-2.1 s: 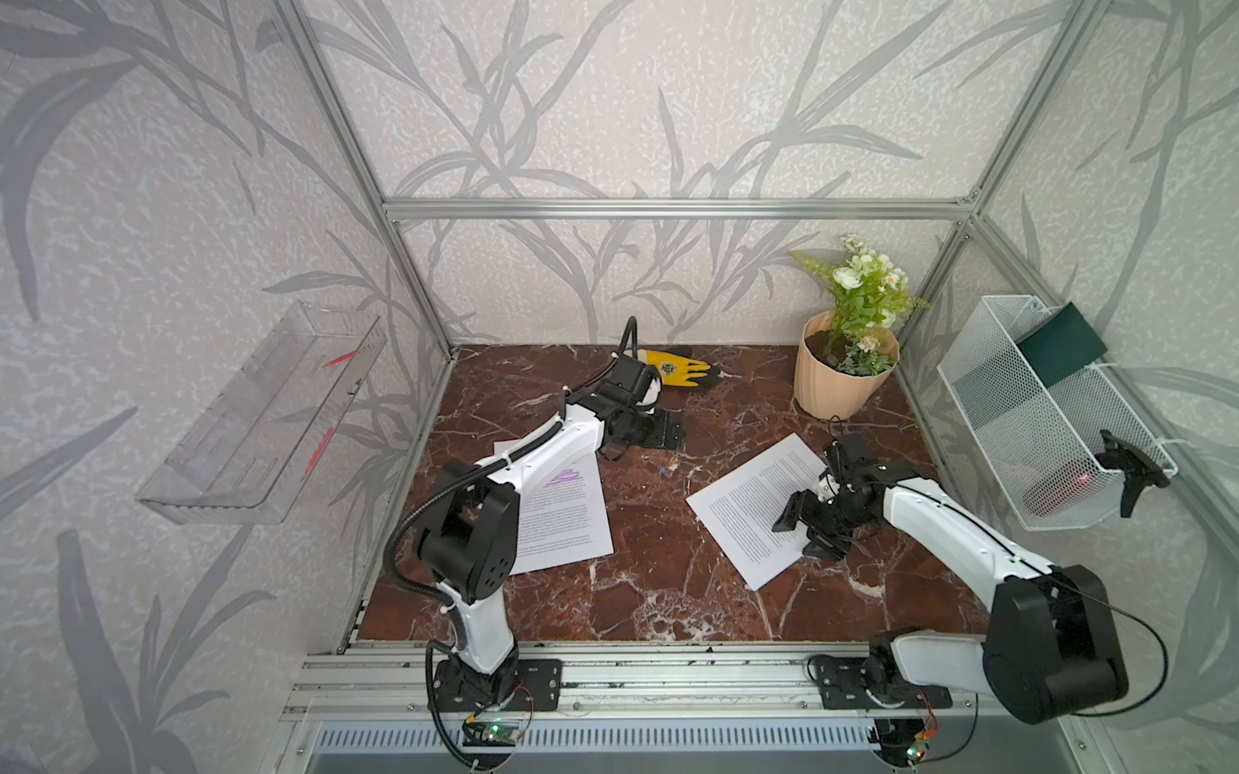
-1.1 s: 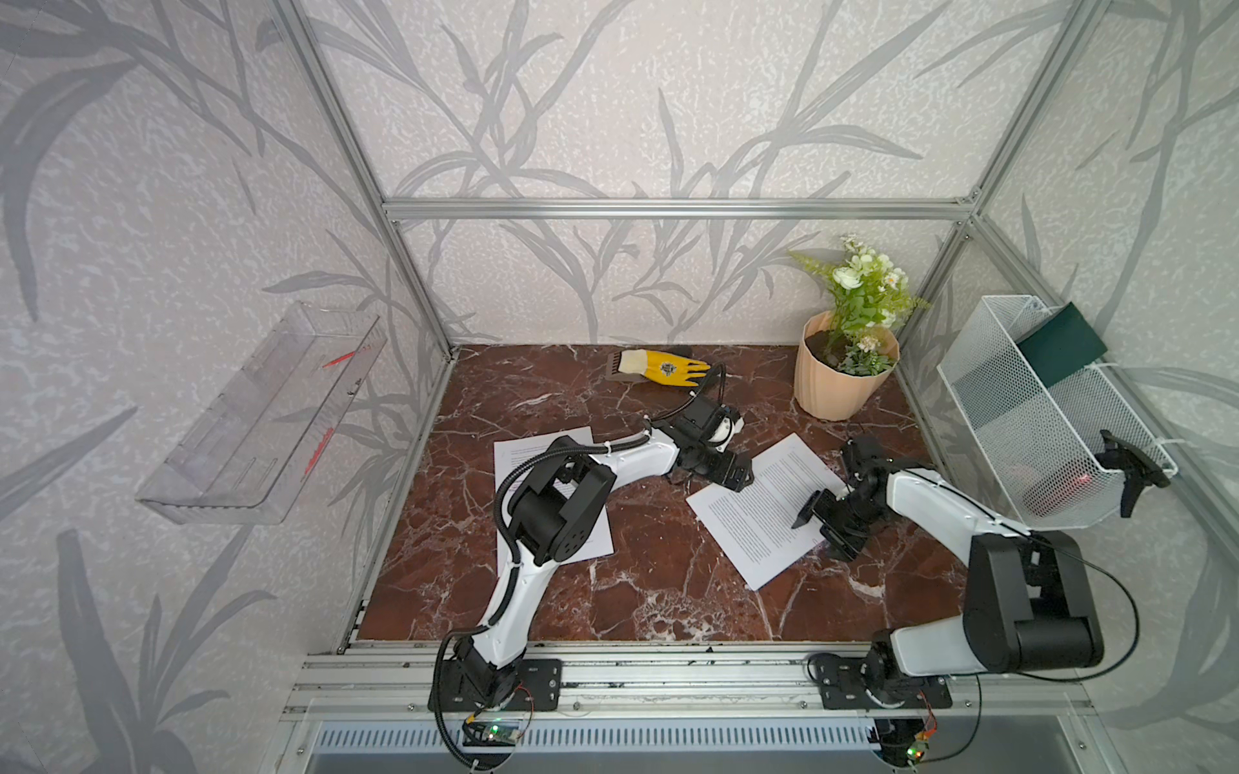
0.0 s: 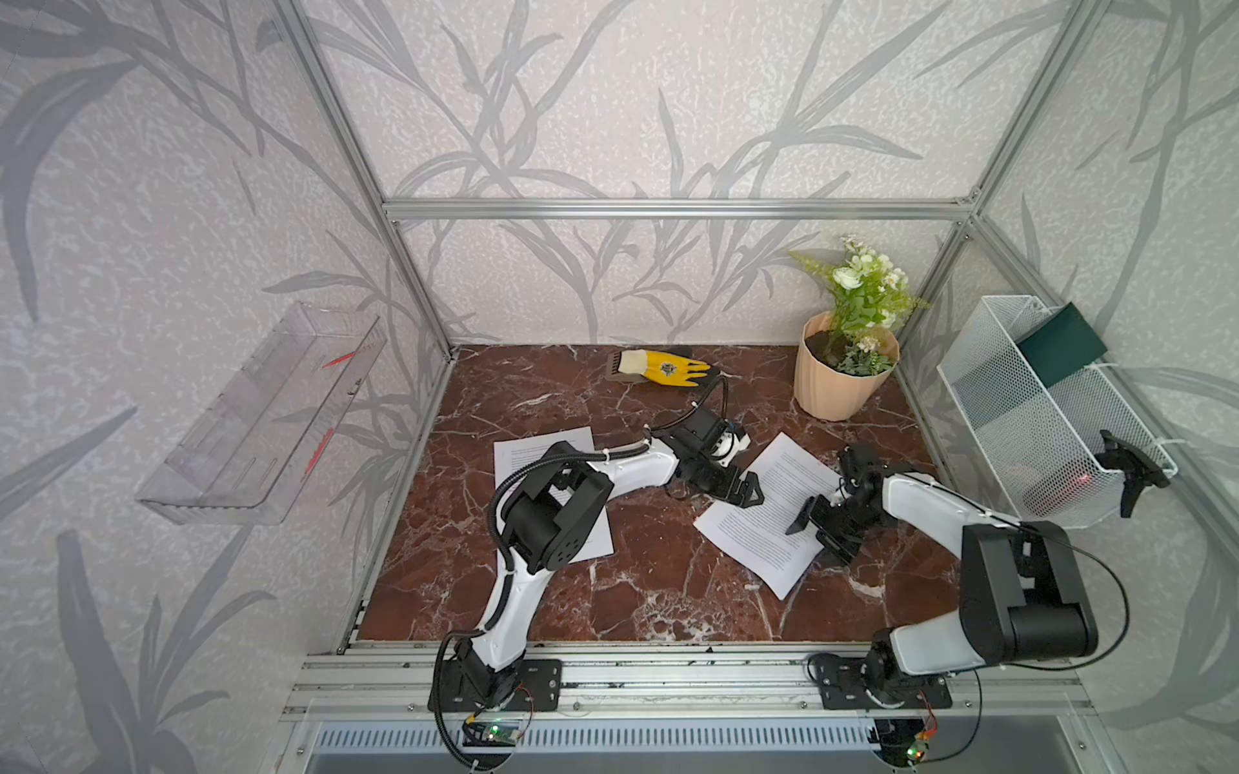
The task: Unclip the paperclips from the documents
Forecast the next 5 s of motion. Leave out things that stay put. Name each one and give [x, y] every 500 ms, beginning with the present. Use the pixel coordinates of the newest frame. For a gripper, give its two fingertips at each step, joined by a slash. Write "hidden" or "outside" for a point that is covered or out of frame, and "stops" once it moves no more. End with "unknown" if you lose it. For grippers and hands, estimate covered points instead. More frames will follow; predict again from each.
white printed document: [774, 513] [766, 507] [763, 509] [763, 510] [761, 509] [761, 490] [754, 468] [732, 454] stops
red paperclip: [823, 468] [803, 457] [803, 458] [800, 457] [798, 454] [795, 430] [788, 402] [760, 382] [740, 373] stops
robot's left gripper: [726, 490]/[762, 502] [714, 500]/[752, 511] [713, 502]/[751, 512] [714, 504]/[751, 513] [693, 497]/[733, 504] [680, 468]/[721, 466] [657, 448]/[697, 437] [683, 430]/[712, 411] [697, 427]/[716, 407] stops
robot's right gripper: [787, 534]/[814, 558] [784, 522]/[807, 543] [780, 531]/[799, 548] [783, 535]/[792, 543] [785, 530]/[792, 536] [778, 510]/[784, 517] [782, 480]/[787, 487] [759, 471]/[763, 477] [751, 462]/[755, 468] [751, 468]/[754, 474] [762, 469]/[766, 475]

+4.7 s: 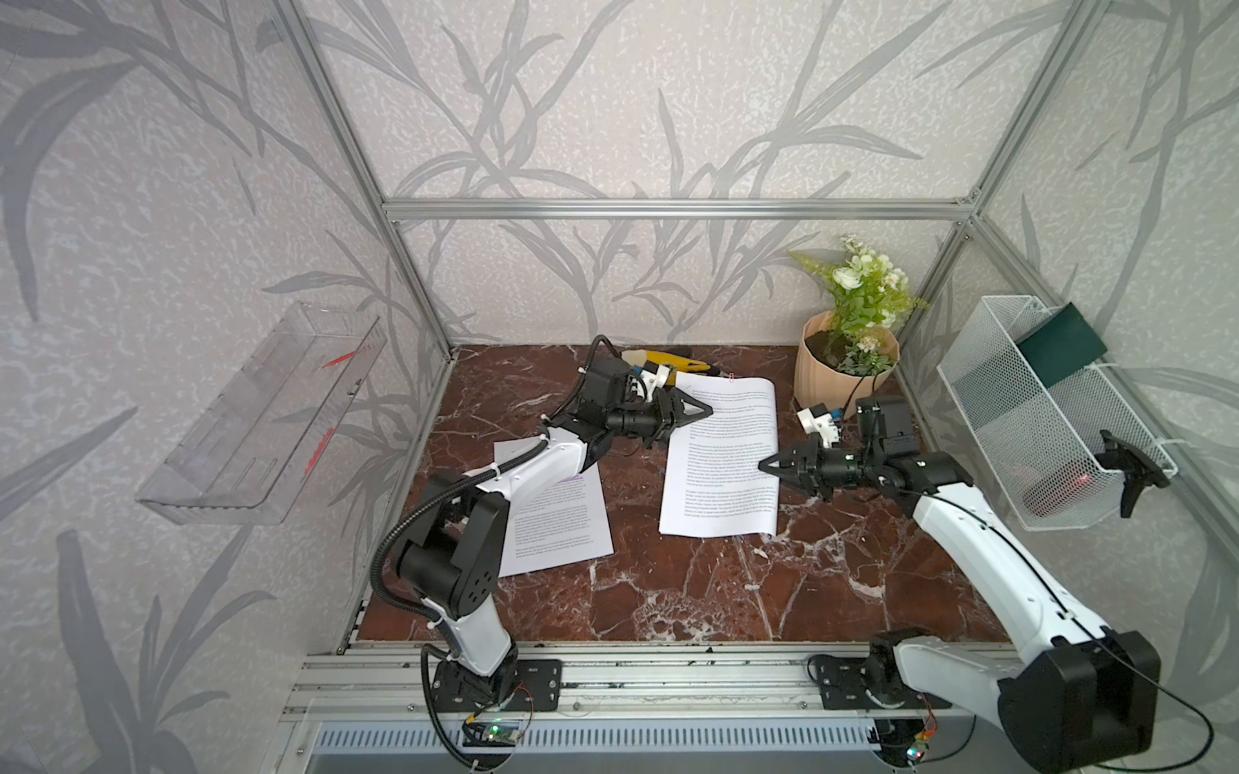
white printed document: [720, 455] [724, 457] [722, 462] [698, 471] [672, 461] [667, 448] [681, 452] stops
small pale paperclip: hidden hidden hidden [757, 488] [720, 473] [711, 456] [739, 469] stops
robot's left gripper: [698, 429]/[712, 412] [700, 421]/[706, 414] [699, 419]/[700, 418] [680, 422]/[681, 423] [659, 443]/[660, 444] [652, 430]/[653, 432] [663, 429]/[664, 430] stops
robot's right gripper: [759, 466]/[762, 471] [763, 472]/[766, 477] [764, 476]/[768, 483] [765, 482]/[779, 499] [753, 471]/[764, 482] [746, 488]/[756, 483] [741, 475]/[746, 458] stops

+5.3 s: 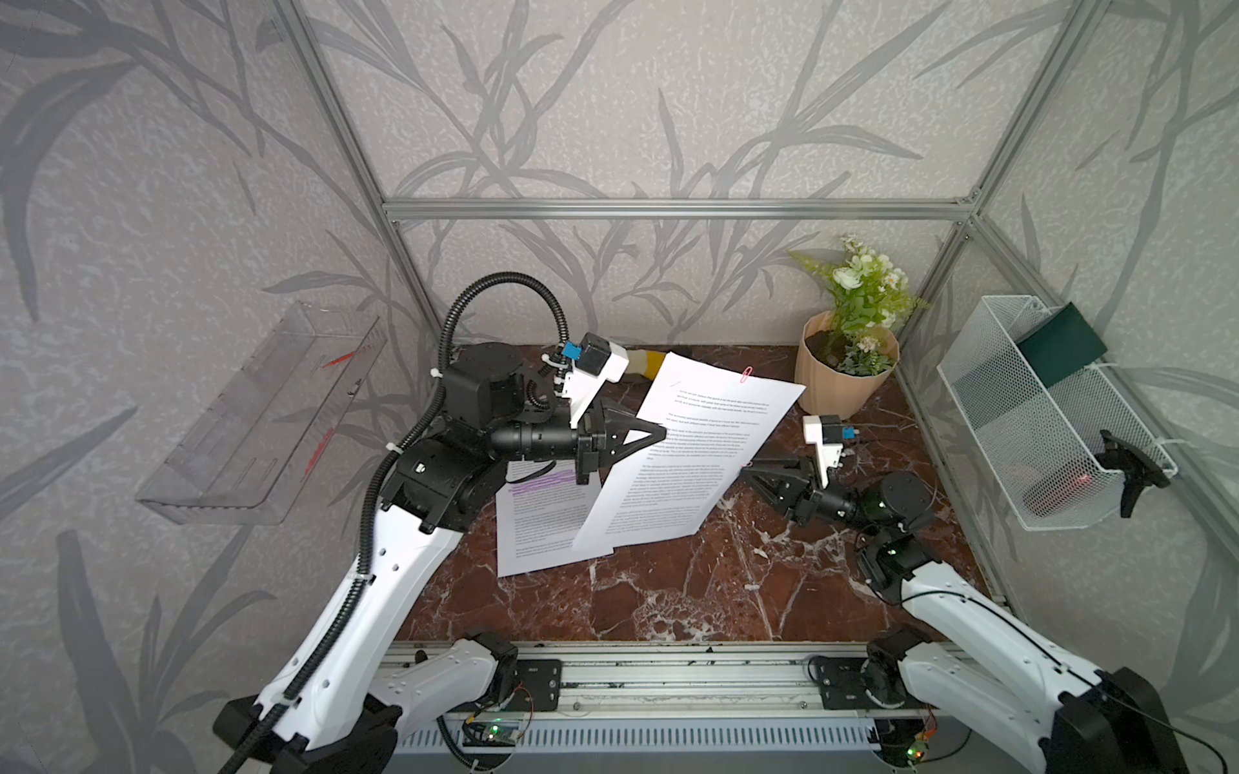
white printed document: [685, 449] [685, 450] [685, 449] [685, 453] [666, 446] [659, 446] [655, 446] [651, 447] [635, 456] [616, 476] [608, 491]
red paperclip: [747, 372] [746, 373] [744, 372] [742, 373] [724, 365] [716, 364] [711, 364] [706, 364] [700, 388] [695, 425] [684, 450]
small pale paperclip: [743, 468] [745, 470] [745, 470] [747, 472] [747, 474] hidden hidden hidden [693, 470] hidden hidden
robot's left gripper: [663, 430]/[664, 432] [662, 430]/[663, 432] [660, 429]/[661, 430] [659, 430]/[660, 431] [645, 426]/[646, 427] [638, 418]/[639, 420] [634, 417]/[635, 418] [629, 422]/[630, 424] [622, 436]/[623, 437] [613, 453]/[614, 455] [613, 474]/[614, 476]
robot's right gripper: [741, 470]/[742, 462] [746, 471]/[747, 462] [746, 469]/[747, 466] [746, 471]/[746, 471] [753, 477]/[753, 477] [735, 493]/[735, 493] [685, 493]/[686, 493] [670, 488]/[687, 484] [727, 462]/[748, 465] [748, 450]/[771, 464] [703, 442]/[722, 463]

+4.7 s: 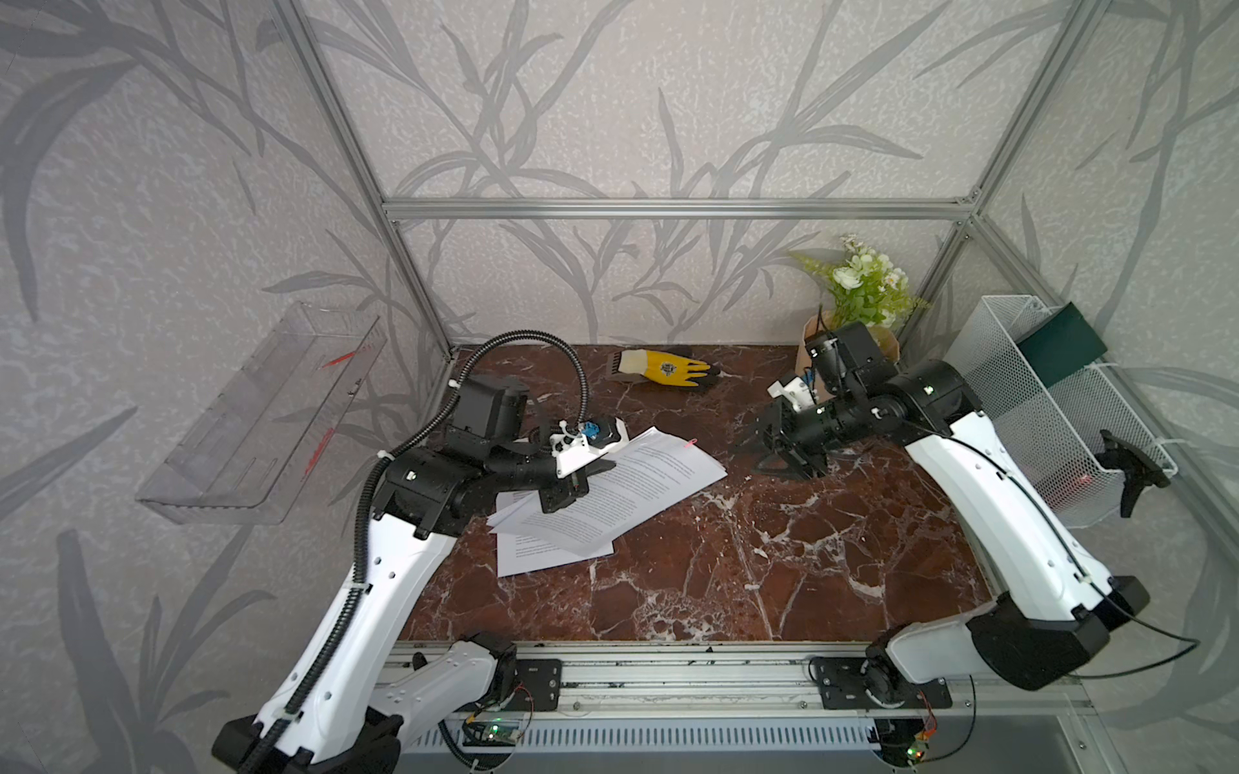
white printed document: [608, 486] [608, 495] [602, 494] [596, 495] [587, 499] [581, 494] [582, 472] [579, 453] [581, 448] [596, 443] [721, 471]
red paperclip: [693, 441] [678, 457] [677, 456] [679, 455] [680, 456] [679, 458] [673, 463] stops
robot's left gripper: [613, 463]/[614, 466] [613, 474]/[613, 477] [610, 471]/[610, 473] [608, 472]/[608, 474] [603, 476]/[603, 478] [588, 477]/[589, 479] [583, 450]/[584, 452] [572, 425]/[574, 427] [571, 420]/[572, 422] [597, 418]/[598, 420] [720, 445]/[721, 447]
robot's right gripper: [729, 451]/[750, 469] [693, 441]/[708, 460] [680, 453]/[690, 468] [679, 452]/[681, 456] [679, 454]/[679, 455] [691, 452]/[691, 453] [701, 470]/[702, 470] [672, 498]/[673, 498] [649, 494]/[669, 500] [700, 458]/[724, 467] [816, 452]/[842, 468]

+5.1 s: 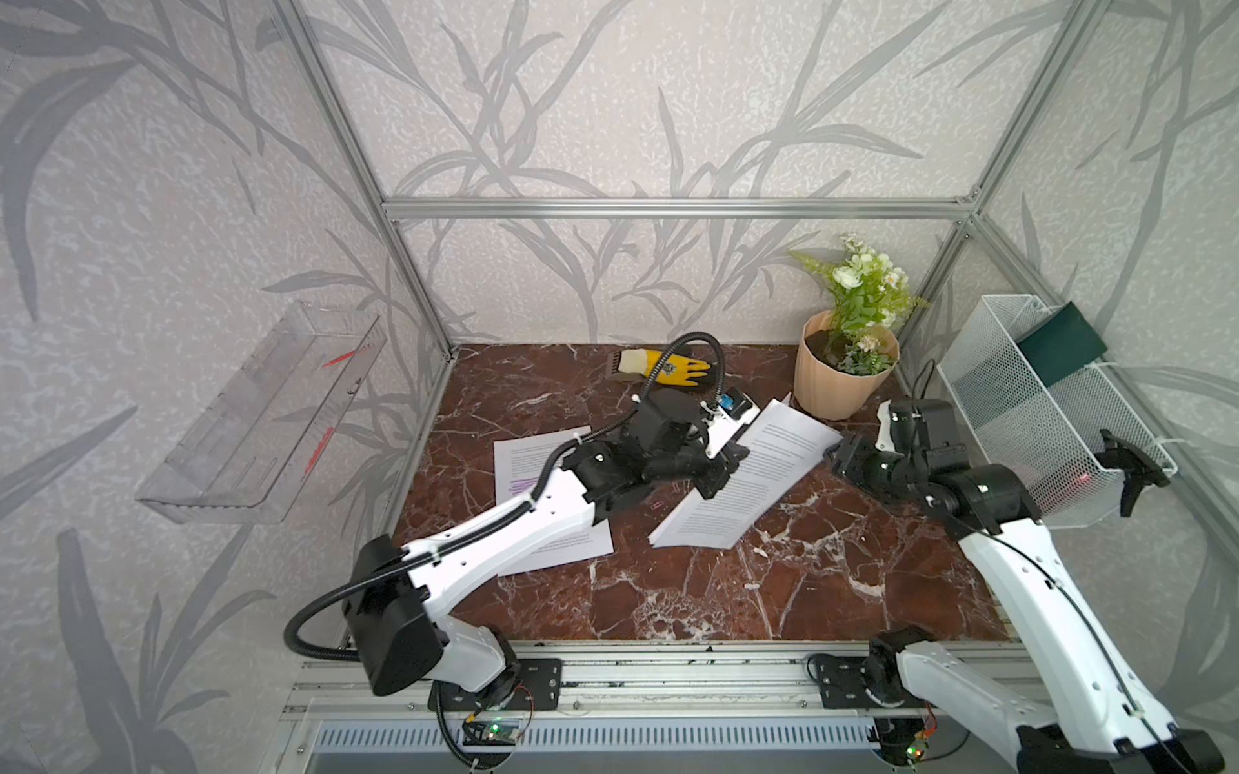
white printed document: [745, 476] [807, 491] [853, 462] [854, 467] [814, 484] [805, 502] stops
robot's left gripper: [743, 450]/[745, 451] [793, 454]/[795, 455] [860, 426]/[862, 427] [906, 433]/[907, 433] [786, 451]/[787, 451] [763, 443]/[797, 463] [736, 393]/[773, 423] [533, 424]/[582, 434] [477, 463]/[525, 456] [490, 454]/[536, 450] [492, 455]/[538, 451]
robot's right gripper: [826, 454]/[852, 470] [842, 451]/[870, 468] [854, 436]/[884, 451] [864, 404]/[894, 418] [838, 410]/[866, 422] [830, 410]/[859, 423] [838, 411]/[869, 422] [816, 482]/[852, 480] [805, 458]/[839, 455] [796, 448]/[841, 443] [796, 447]/[842, 443]

